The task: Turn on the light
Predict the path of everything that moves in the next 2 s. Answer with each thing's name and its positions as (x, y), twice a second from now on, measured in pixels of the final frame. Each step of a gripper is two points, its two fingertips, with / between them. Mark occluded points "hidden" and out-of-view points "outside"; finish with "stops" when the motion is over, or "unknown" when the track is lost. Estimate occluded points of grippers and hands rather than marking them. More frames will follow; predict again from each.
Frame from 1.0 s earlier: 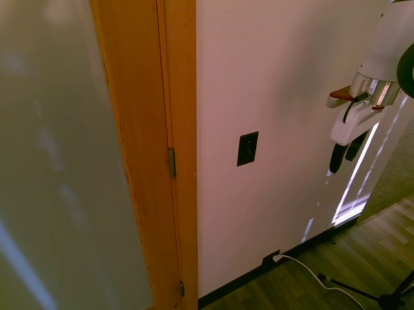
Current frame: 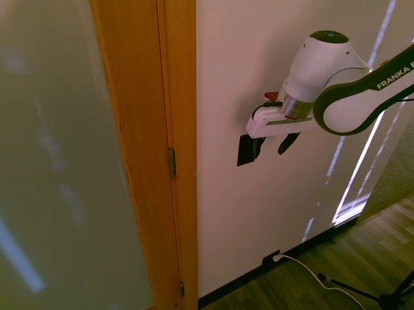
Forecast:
robot gripper: (255, 160)/(279, 154) (243, 161)/(266, 157) (241, 162)/(255, 159) (245, 160)/(249, 159) (249, 154)/(253, 153)

